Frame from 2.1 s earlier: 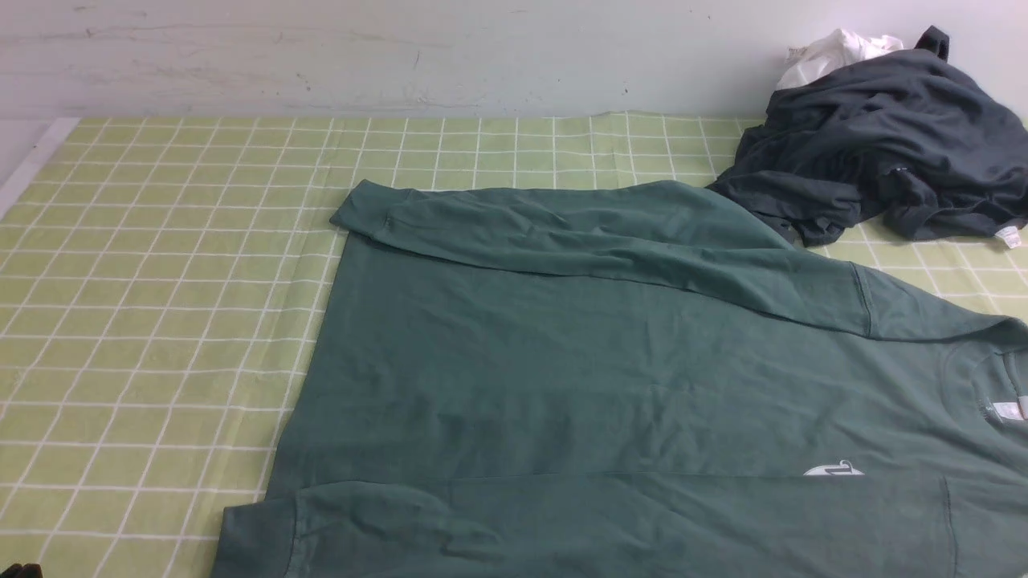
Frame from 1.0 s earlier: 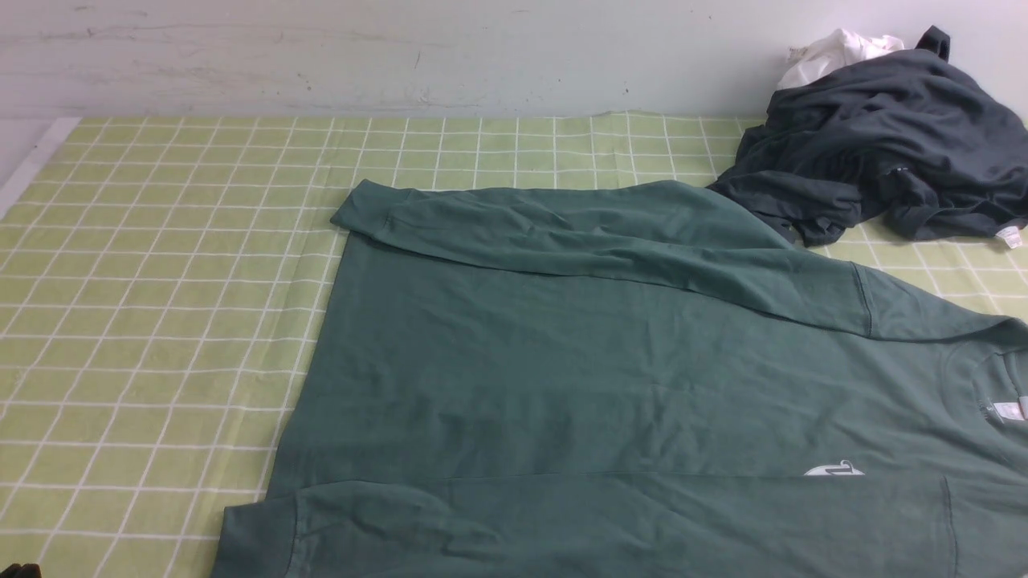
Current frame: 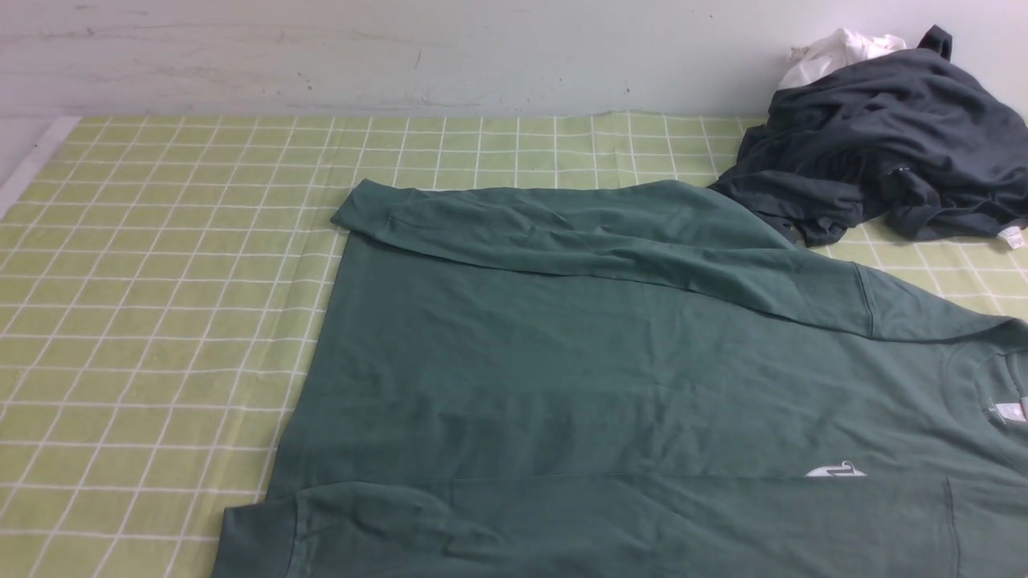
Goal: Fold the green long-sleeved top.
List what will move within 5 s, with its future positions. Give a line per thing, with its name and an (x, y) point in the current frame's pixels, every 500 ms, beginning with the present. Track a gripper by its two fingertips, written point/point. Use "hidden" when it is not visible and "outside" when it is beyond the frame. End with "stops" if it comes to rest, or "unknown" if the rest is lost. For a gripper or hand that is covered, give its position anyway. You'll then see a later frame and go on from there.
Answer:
robot's left gripper: outside outside (130, 479)/(131, 479) (207, 532)/(263, 527) (250, 512)/(252, 512) (260, 237)/(261, 237) (341, 205)/(371, 209) (358, 209)/(384, 209) (346, 142)/(346, 142) (325, 197)/(362, 200) (375, 207)/(377, 207)
robot's right gripper: outside outside (914, 528)/(914, 528) (819, 533)/(819, 533) (812, 531)/(812, 531) (817, 529)/(817, 529) (816, 523)/(816, 523) stops

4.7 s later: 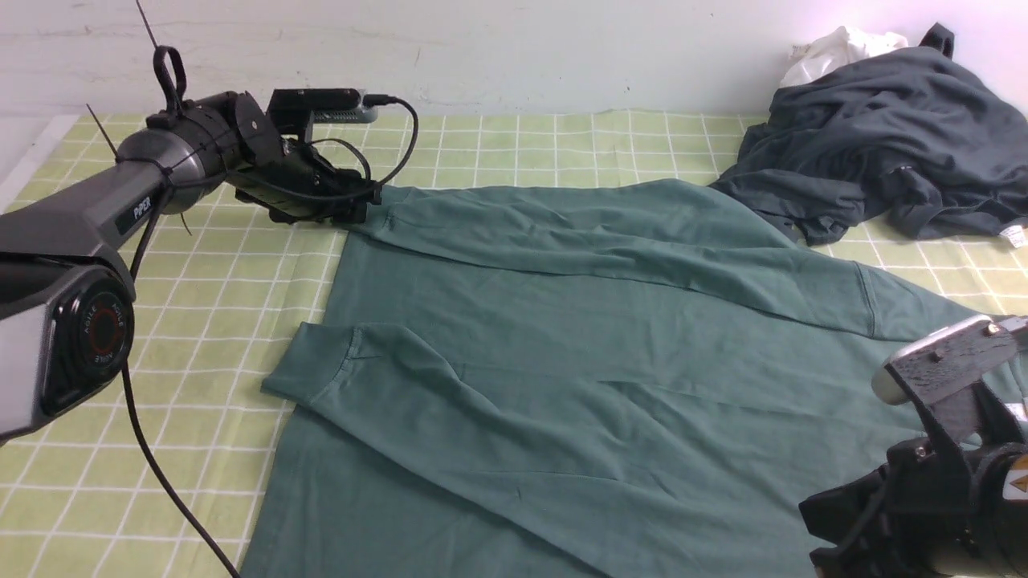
green long-sleeved top: (630, 403) (630, 406) (630, 409) (630, 414) (630, 414) (631, 414) (632, 414) (633, 413) (633, 413) (626, 385) (615, 337)
robot's left gripper: (341, 213)/(374, 213) (370, 180)/(371, 180) (303, 308)/(304, 308) (258, 446)/(270, 449) outside outside (289, 571)/(289, 572) (302, 561)/(302, 561) (311, 562)/(311, 562) (310, 541)/(310, 542) (291, 275)/(292, 276)
robot's right gripper: (813, 515)/(813, 515) (813, 521)/(813, 521) (807, 531)/(807, 531) (802, 533)/(802, 533) (770, 544)/(770, 544) (759, 551)/(759, 551) (762, 413)/(764, 410) outside/(929, 534) outside/(921, 544) (908, 520)/(908, 518) (871, 317)/(872, 315)

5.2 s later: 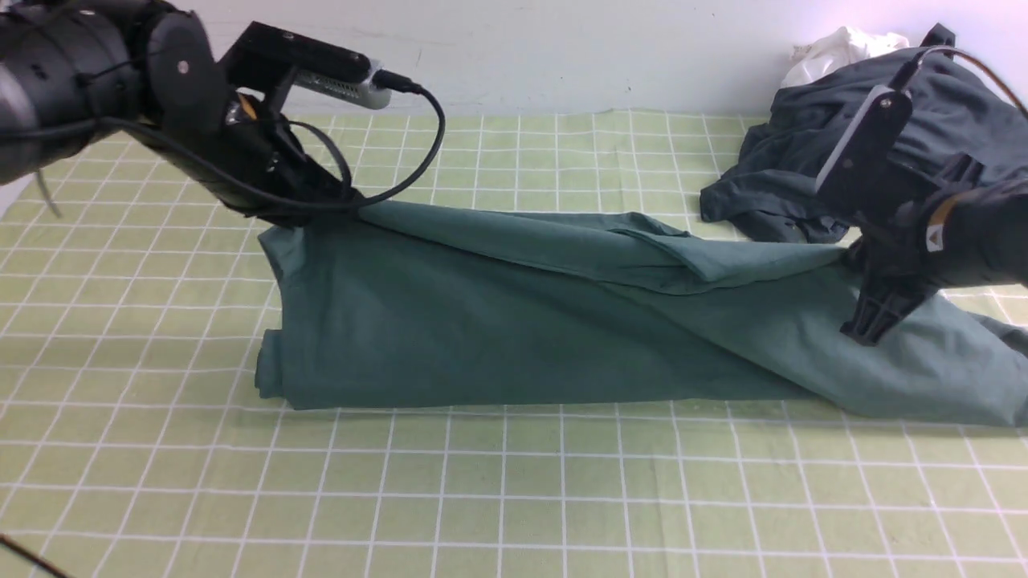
green long-sleeved top: (610, 318) (620, 289) stops
robot's left gripper: (317, 215)/(317, 216) (371, 174)/(377, 177) (328, 161)/(360, 168) (439, 280)/(439, 280) (413, 281)/(413, 281) (343, 247)/(343, 247) (135, 274)/(135, 274) (95, 463)/(95, 463) (102, 436)/(102, 436) (98, 428)/(98, 428) (102, 426)/(102, 426)
robot's right gripper: (856, 264)/(857, 263) (798, 223)/(800, 221) (817, 153)/(842, 144) (644, 249)/(644, 249) (775, 100)/(799, 98) (971, 230)/(1004, 229) (899, 342)/(925, 345) (1018, 300)/outside (985, 343)/outside outside (963, 70)/(968, 71)

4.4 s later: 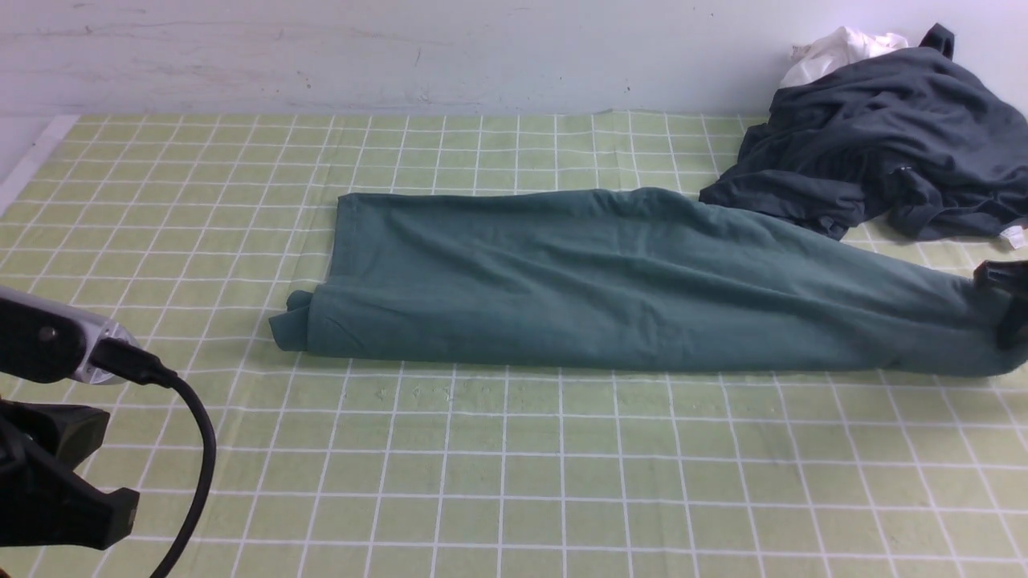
robot's left gripper: (98, 428)/(98, 428) (102, 426)/(102, 426) (103, 426)/(103, 426) (103, 426)/(103, 426) (72, 397)/(72, 397) outside outside stops
robot's right gripper: (1005, 349)/(1022, 352) outside (574, 150)/(577, 149) (488, 185)/(524, 181) (477, 279)/(478, 278) outside outside outside outside outside outside

